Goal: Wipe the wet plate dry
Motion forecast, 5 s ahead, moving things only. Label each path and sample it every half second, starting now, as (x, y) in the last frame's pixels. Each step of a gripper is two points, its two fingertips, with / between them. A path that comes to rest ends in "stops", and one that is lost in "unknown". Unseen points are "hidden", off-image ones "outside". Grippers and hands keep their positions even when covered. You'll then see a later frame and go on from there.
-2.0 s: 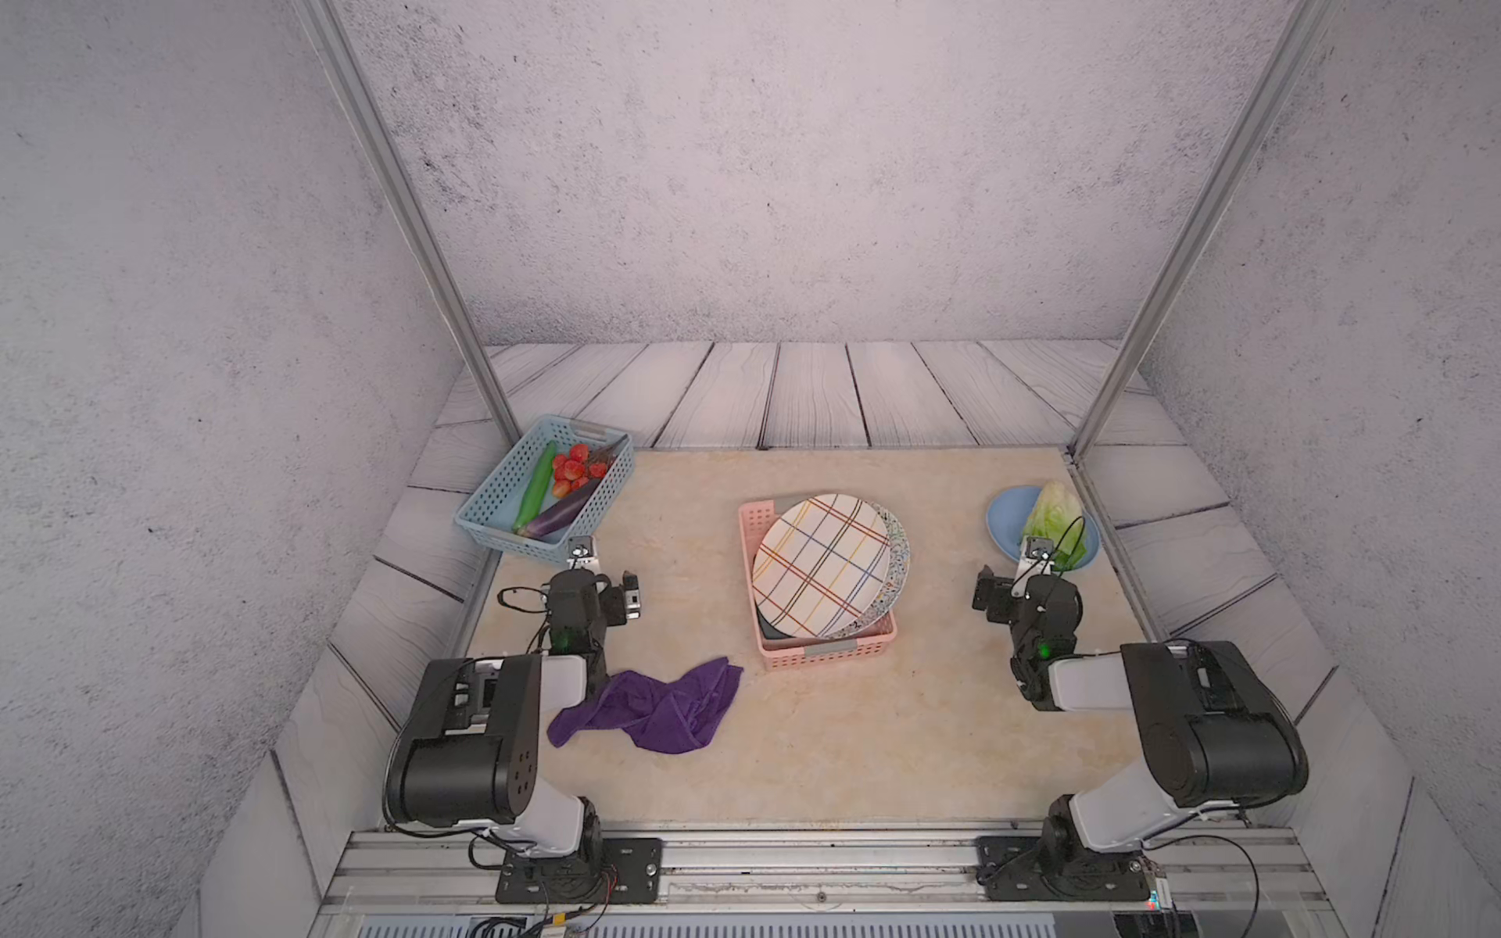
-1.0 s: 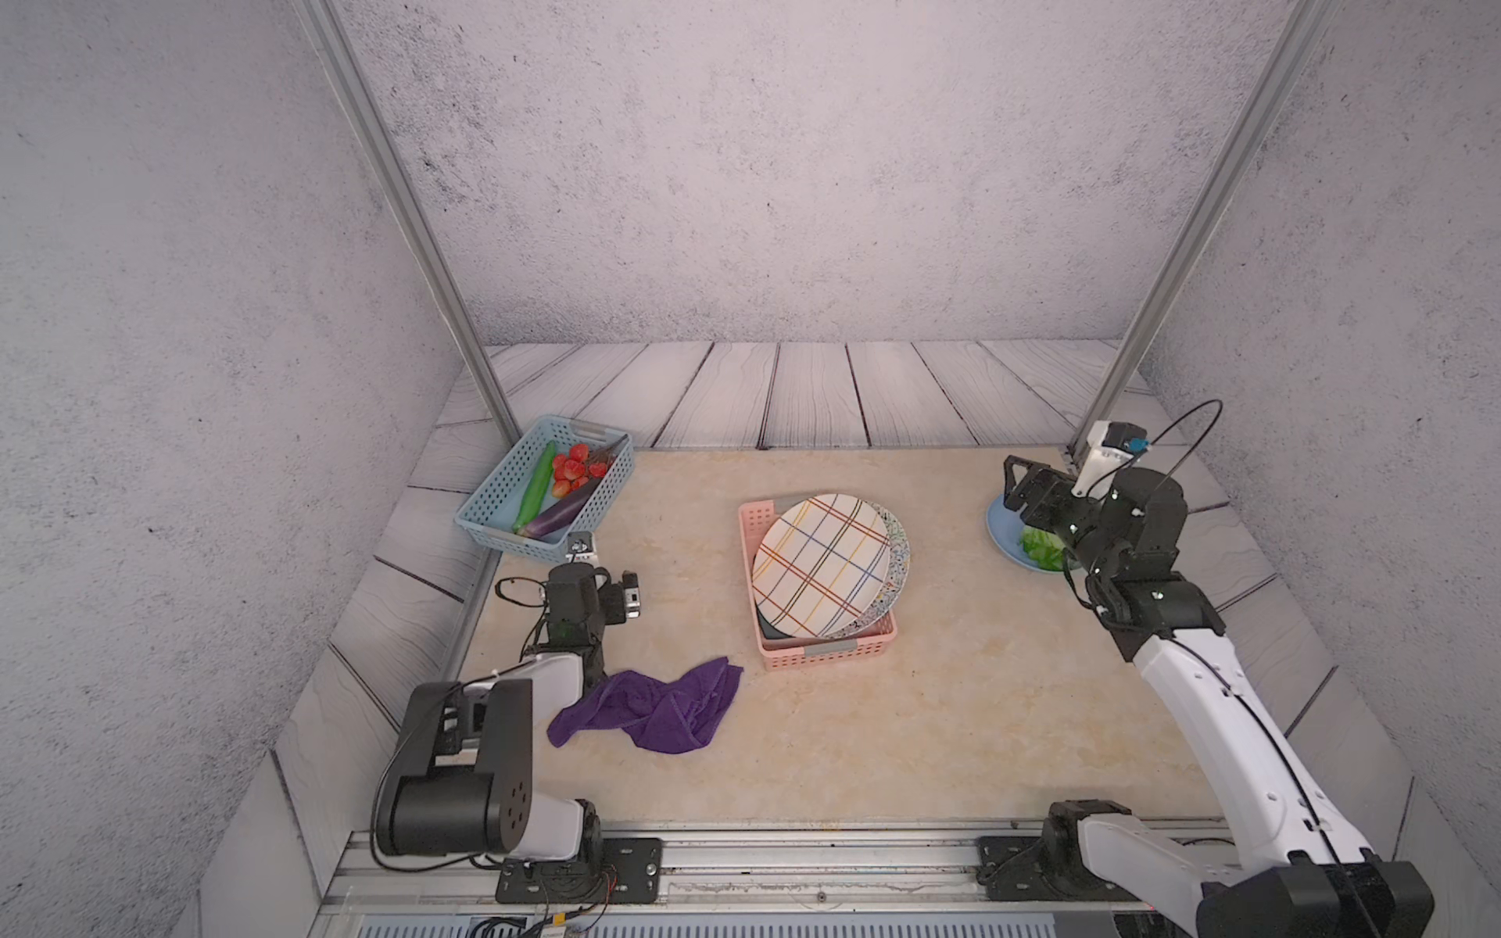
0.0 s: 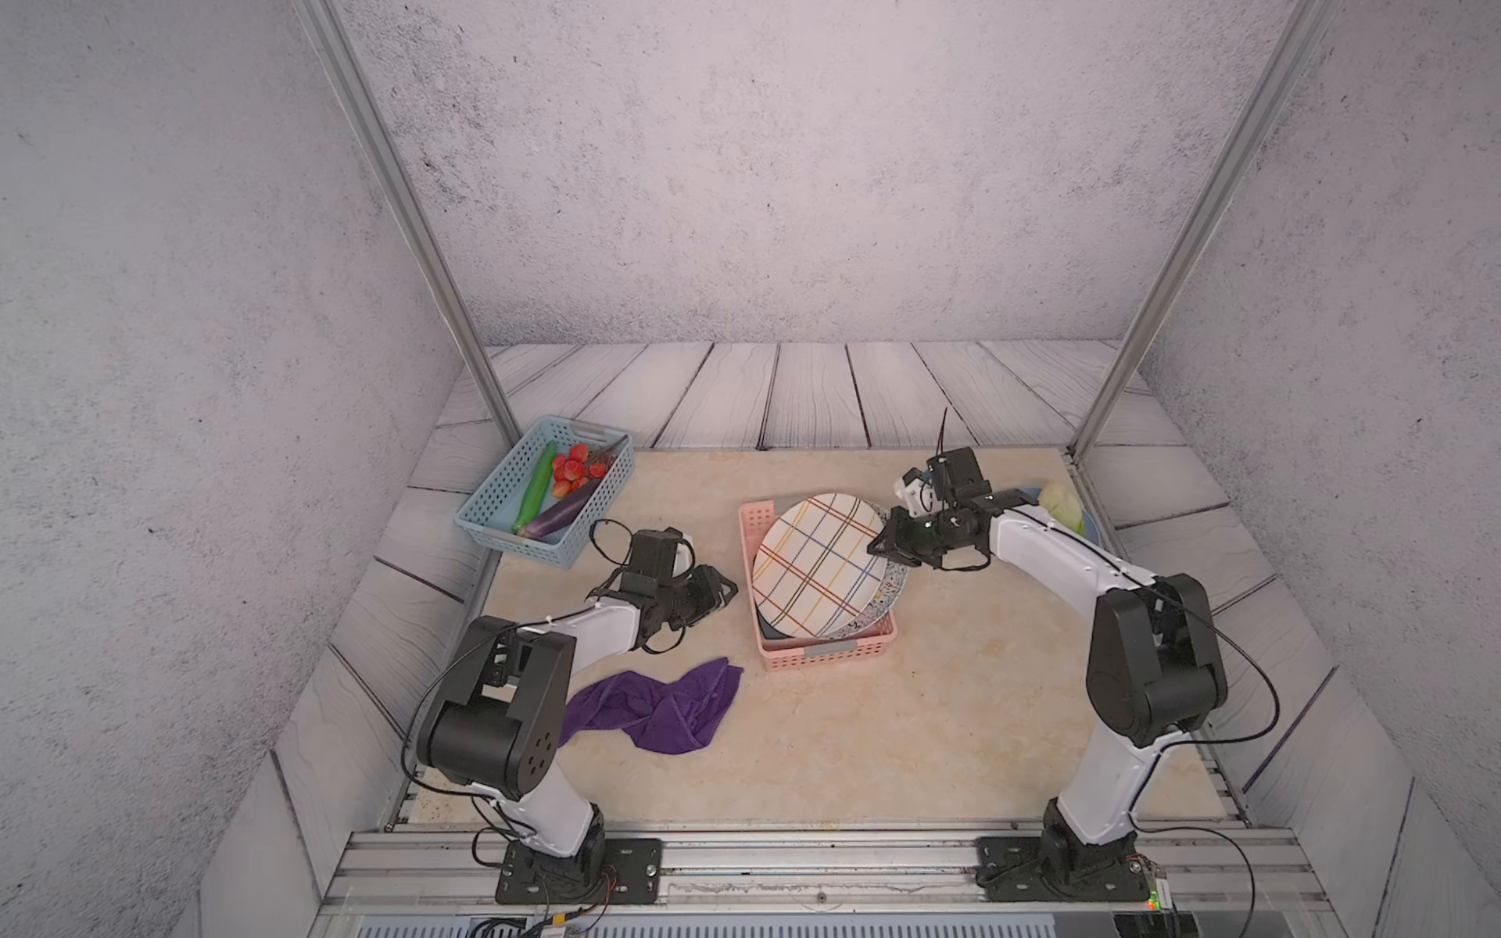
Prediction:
white plaid round plate: (823, 565) (854, 516) (860, 541) (847, 560) (825, 573) (801, 582) (781, 587) (780, 582) (783, 570) (817, 490) (795, 464)
purple cloth: (652, 706) (652, 706) (664, 706) (666, 635) (682, 599) (708, 597) (740, 597) (783, 594) (785, 555) (745, 537) hidden
robot's left gripper: (721, 597)/(736, 587) (663, 594)/(692, 582) (612, 722)/(673, 696) (662, 686)/(665, 685) (721, 597)/(724, 596) (744, 608)/(748, 608) (751, 571)/(754, 570) (778, 613)/(781, 614) (821, 564)/(824, 565) (721, 524)/(722, 523) (727, 460)/(726, 457)
robot's right gripper: (868, 549)/(873, 552) (906, 516)/(908, 517) (921, 546)/(922, 546) (916, 556)/(918, 557) (886, 569)/(887, 570) (874, 566)/(874, 566) (842, 596)/(842, 597) (848, 577)/(849, 577) (842, 586)/(843, 586) (908, 507)/(909, 508) (876, 499)/(875, 500)

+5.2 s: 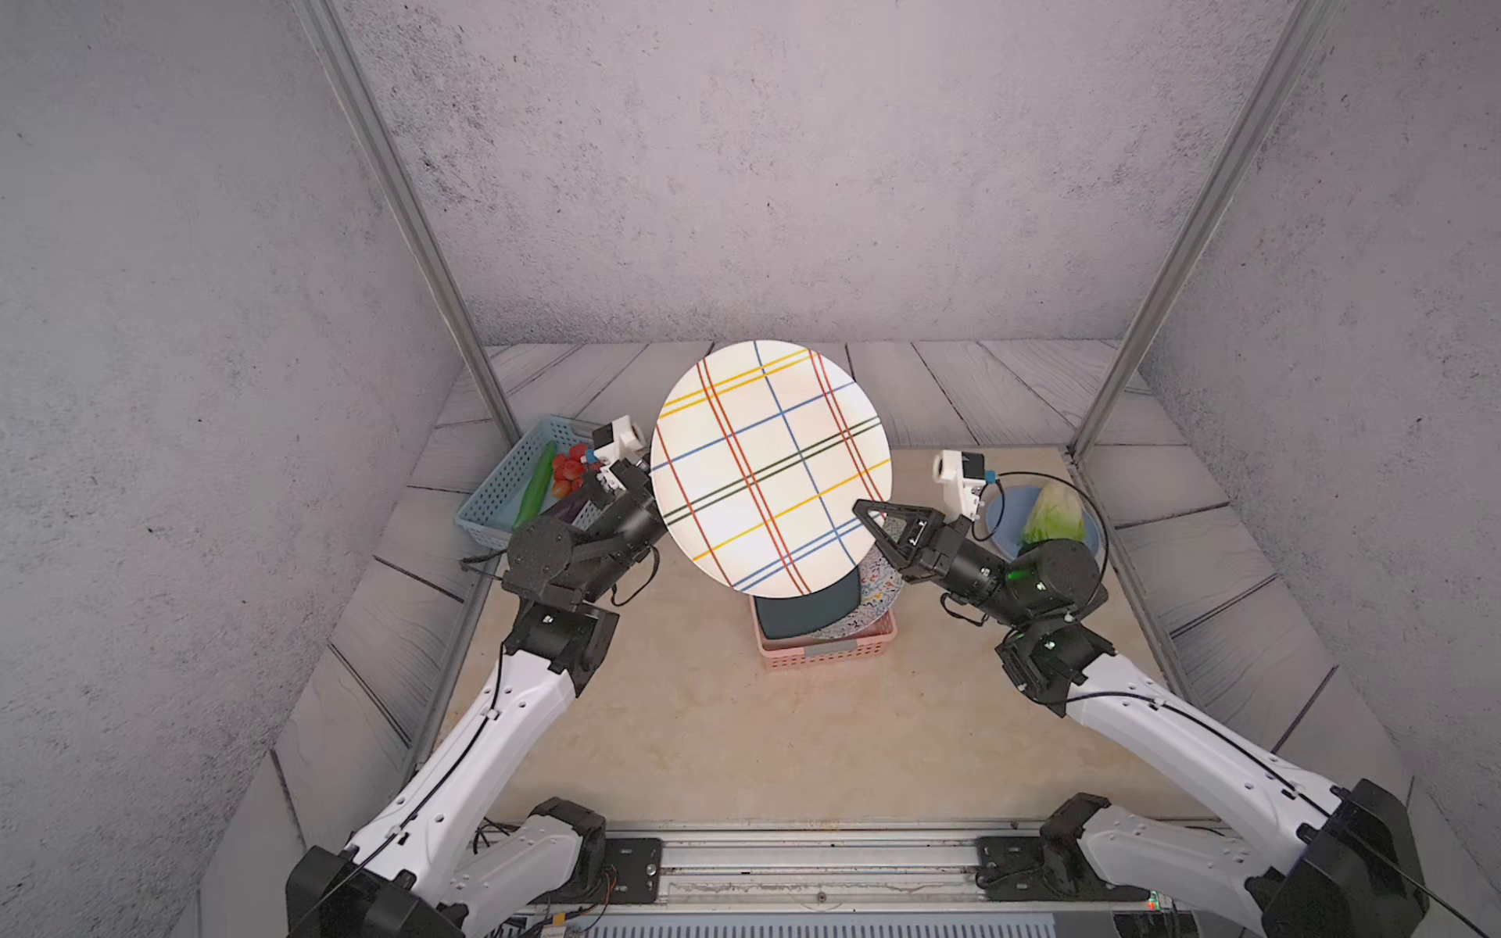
white plaid round plate: (772, 469) (800, 420) (826, 378) (818, 416) (790, 499) (779, 514) (824, 451) (824, 410) (792, 405) (772, 403) (896, 392)
purple cloth: hidden hidden (741, 542) (737, 535) (754, 523) (763, 528) (732, 501) (714, 442) hidden hidden (740, 507)
robot's left gripper: (723, 438)/(721, 435) (758, 445)/(755, 443) (787, 456)/(785, 453) (705, 504)/(708, 504) (719, 480)/(723, 479) (779, 539)/(783, 540) (798, 483)/(802, 484) (708, 401)/(709, 398) (794, 408)/(792, 406) (756, 354)/(753, 352) (716, 475)/(717, 474)
robot's right gripper: (854, 508)/(853, 508) (891, 442)/(890, 443) (884, 442)/(883, 443) (890, 461)/(890, 462) (857, 544)/(858, 544) (875, 518)/(875, 518) (851, 519)/(852, 519) (909, 447)/(908, 447) (859, 429)/(857, 429) (859, 456)/(858, 457) (961, 425)/(960, 426)

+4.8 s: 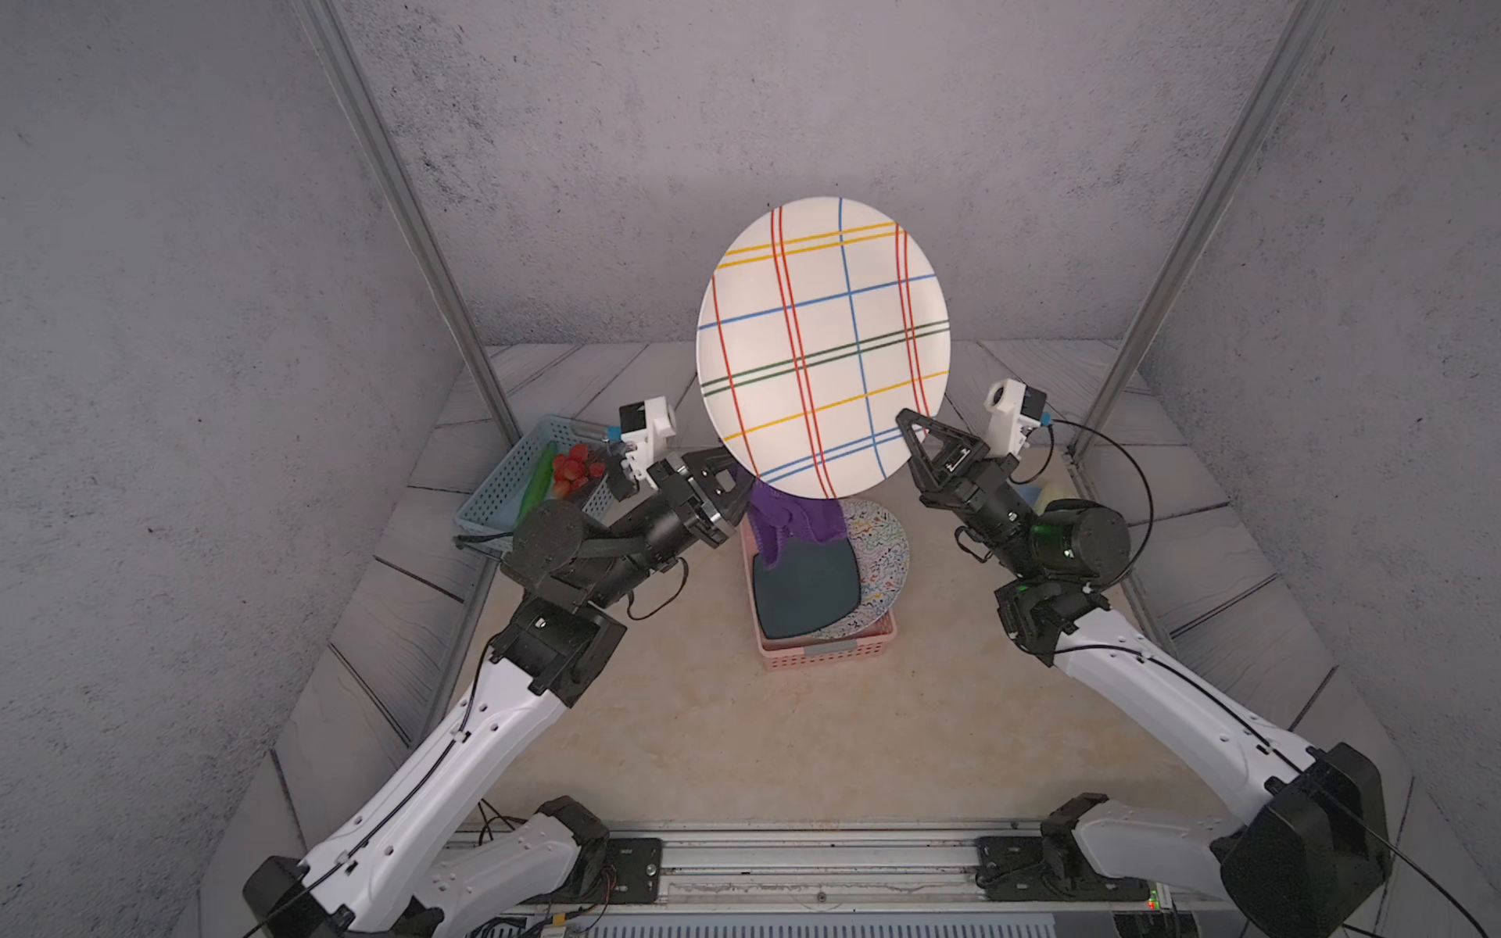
white plaid round plate: (823, 347) (1006, 460) (1030, 593) (975, 608) (943, 621) (943, 632) (943, 643) stops
dark teal square plate: (807, 584) (807, 584) (807, 584) (801, 578) (797, 574) (795, 573) (793, 573) (793, 572) (793, 572) (797, 572) (758, 565)
purple cloth: (788, 497) (668, 523) (690, 560) (690, 566) (688, 578) (685, 598) (681, 618) (683, 631) (687, 638) (697, 596) (741, 584)
robot's left gripper: (773, 445)/(772, 443) (688, 507)/(692, 506) (707, 537)/(711, 536) (710, 542)/(714, 541) (703, 547)/(707, 546) (662, 575)/(666, 573) (684, 597)/(687, 596) (711, 602)/(715, 601) (721, 614)/(725, 612) (703, 576)/(706, 576) (759, 571)/(762, 570)
robot's right gripper: (902, 413)/(901, 413) (1050, 509)/(1051, 510) (1065, 624)/(1066, 625) (990, 640)/(991, 641) (979, 655)/(985, 662) (986, 631)/(1012, 650) (878, 586)/(905, 597) (844, 572)/(871, 583) (811, 575)/(829, 583) (826, 579)/(829, 580) (798, 577)/(800, 578)

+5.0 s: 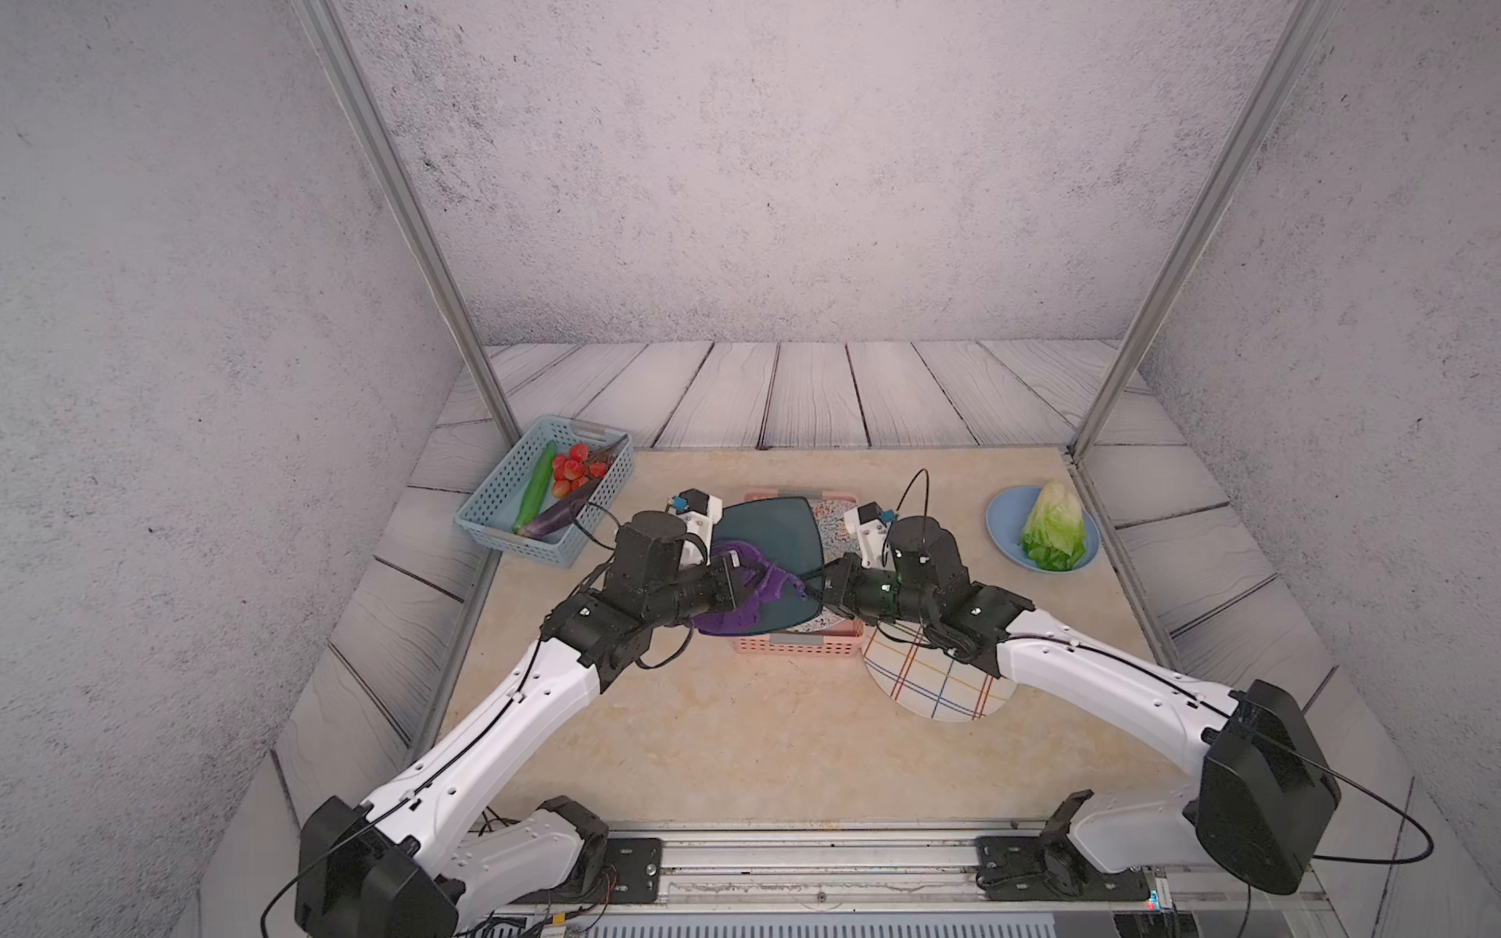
dark teal square plate: (758, 565) (739, 600) (751, 574) (769, 532) (813, 471) (838, 442) (791, 433) (807, 388) (831, 360) (834, 385) (807, 480)
purple cloth: (741, 584) (751, 571) (722, 551) (758, 550) (745, 497) (711, 453) hidden (758, 441) (759, 470) (755, 492) (741, 490)
robot's left gripper: (759, 571)/(762, 570) (733, 543)/(736, 542) (765, 555)/(768, 555) (810, 546)/(813, 546) (733, 451)/(733, 449) (678, 416)/(674, 414) (711, 395)/(707, 393) (780, 420)/(776, 417) (787, 401)/(784, 398) (704, 468)/(704, 466) (749, 474)/(753, 474)
robot's right gripper: (798, 577)/(800, 578) (783, 600)/(784, 601) (797, 592)/(798, 592) (791, 571)/(793, 572) (864, 501)/(864, 502) (865, 491)/(864, 492) (834, 483)/(833, 484) (849, 426)/(847, 427) (831, 450)/(830, 451) (880, 428)/(880, 430) (856, 506)/(857, 506)

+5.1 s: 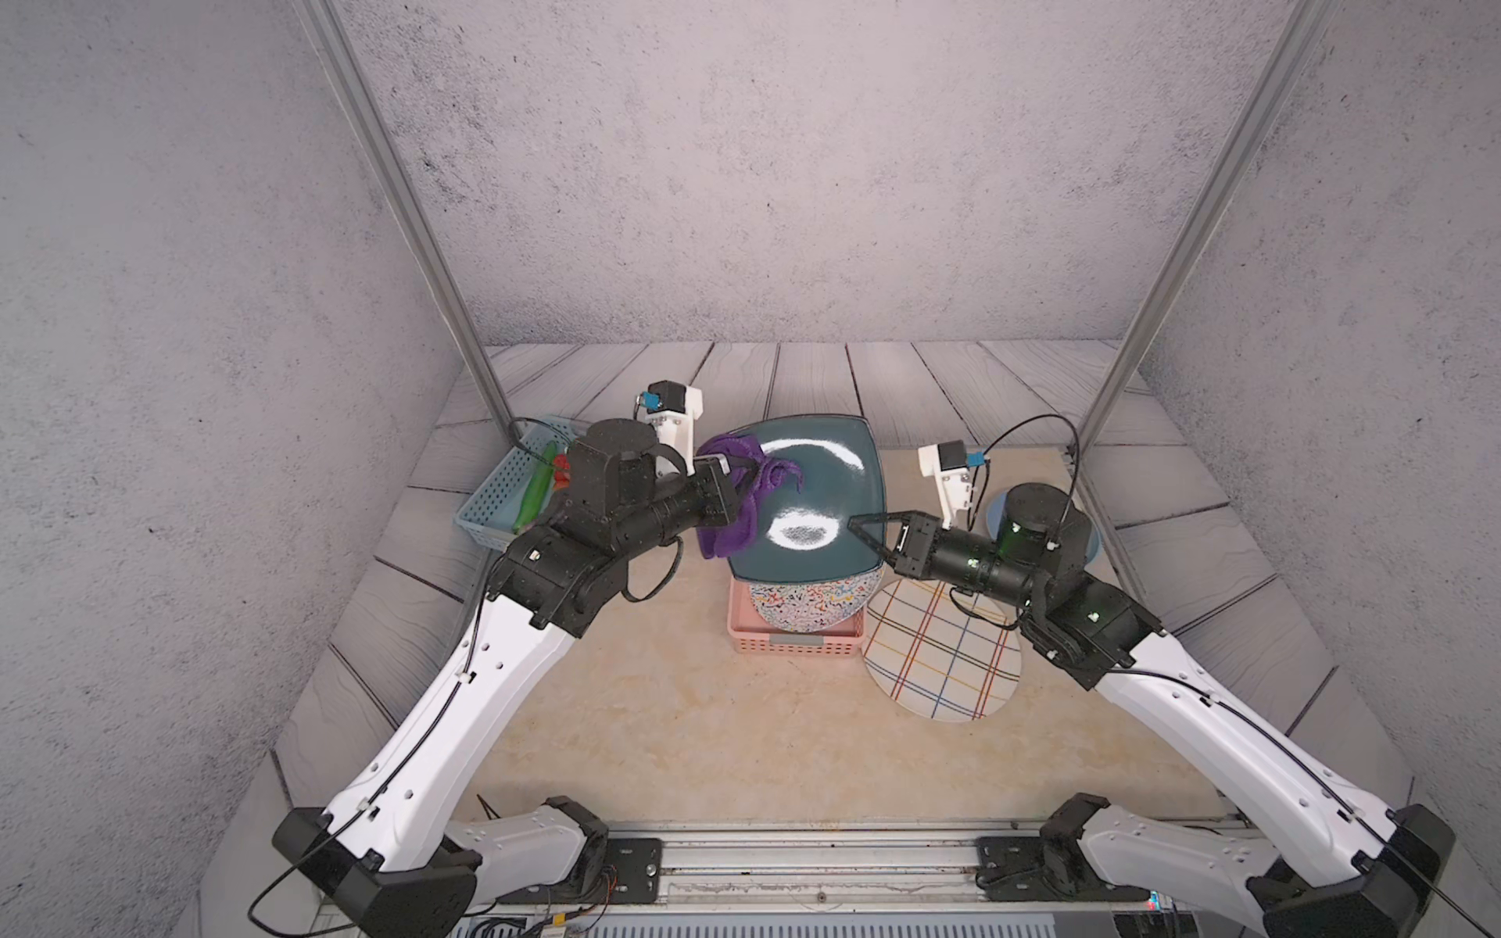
dark teal square plate: (802, 499) (795, 509) (813, 485) (820, 479) (816, 462) (809, 441) (817, 417) (957, 492) (978, 625) (949, 639) (946, 646)
purple cloth: (739, 490) (758, 501) (736, 524) (723, 545) (727, 526) (736, 497) (758, 534) (652, 535) (663, 575) (671, 588) (670, 609)
robot's left gripper: (749, 466)/(753, 465) (816, 532)/(820, 534) (823, 520)/(827, 522) (709, 508)/(710, 505) (758, 492)/(756, 488) (723, 467)/(719, 464) (773, 493)/(771, 490) (655, 518)/(657, 516) (673, 553)/(677, 552) (680, 566)/(683, 565) (665, 584)/(669, 582)
robot's right gripper: (848, 523)/(849, 523) (846, 525)/(847, 526) (840, 523)/(841, 524) (876, 507)/(876, 508) (822, 531)/(821, 532) (845, 484)/(844, 485) (836, 460)/(836, 462) (1013, 520)/(1015, 522) (1002, 651)/(1004, 653) (977, 661)/(978, 663) (977, 680)/(1002, 708)

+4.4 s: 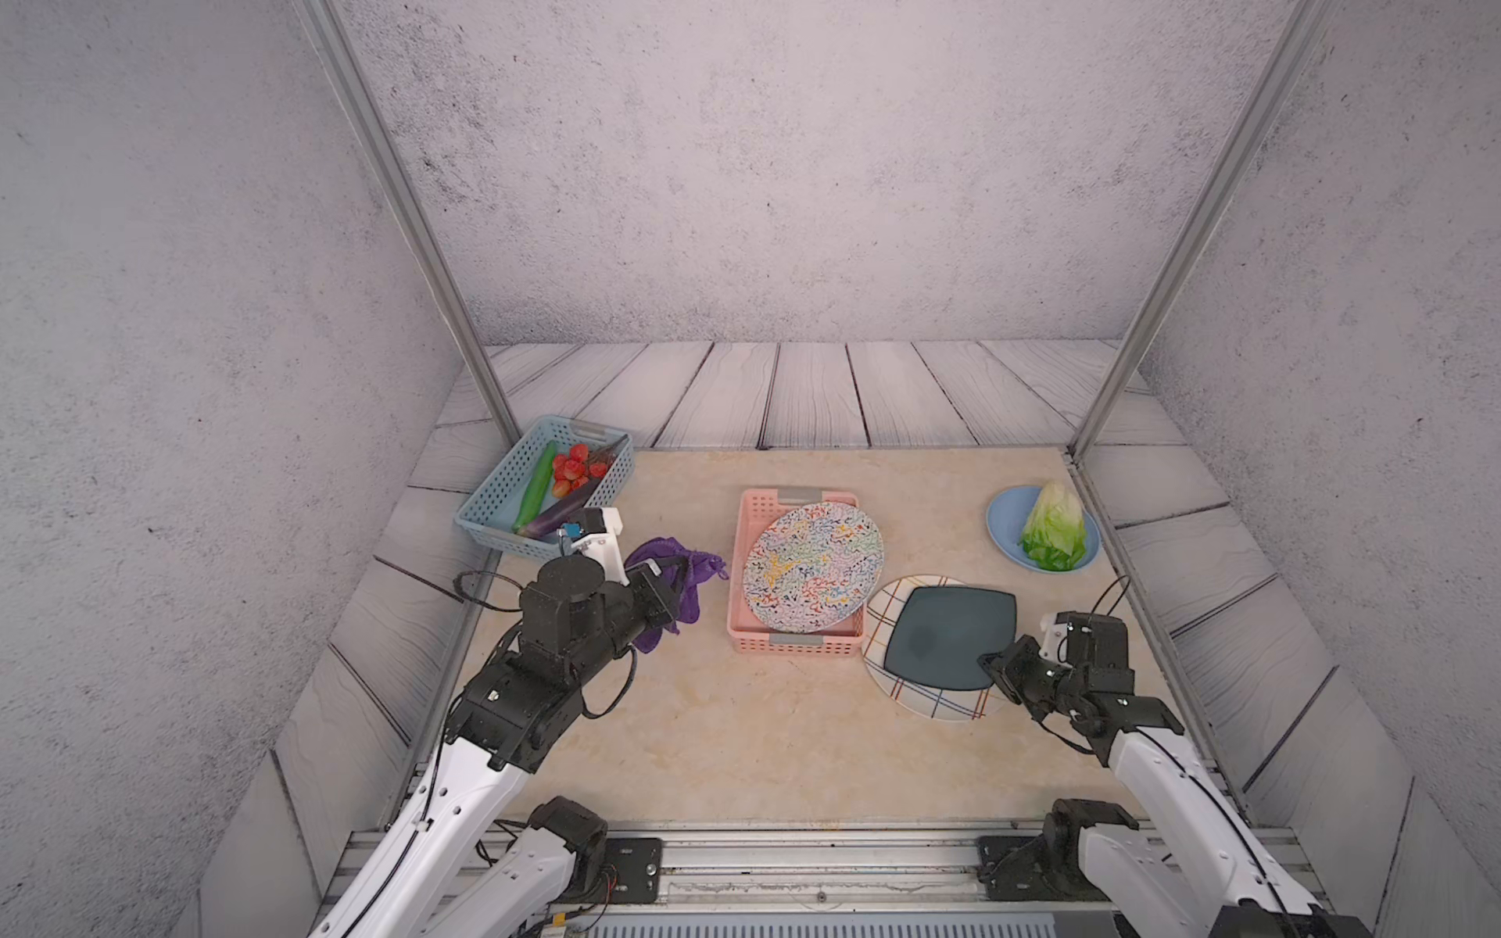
multicolor speckled round plate: (814, 567) (814, 567) (814, 567) (811, 566) (806, 563) (789, 555) (791, 533) (772, 545) (781, 512) stops
purple cloth: (671, 584) (670, 605) (669, 625) (672, 638) (683, 640) (689, 638) (691, 612) (741, 515) (750, 537) (752, 544) (774, 562)
robot's left gripper: (679, 563)/(683, 561) (669, 580)/(673, 579) (667, 606)/(672, 605) (694, 611)/(698, 610) (721, 622)/(724, 620) (726, 618)/(730, 617) (706, 600)/(710, 599) (758, 469)/(762, 469) (748, 530)/(770, 536) (692, 525)/(743, 545) (762, 571)/(763, 571)
robot's right gripper: (980, 660)/(981, 662) (970, 685)/(990, 709) (983, 605)/(1000, 625) (878, 551)/(902, 568) (859, 547)/(870, 555) (817, 545)/(829, 553) (829, 551)/(831, 552) (817, 564)/(818, 565) (818, 540)/(818, 541) (821, 545)/(821, 546) (822, 555)/(823, 556)

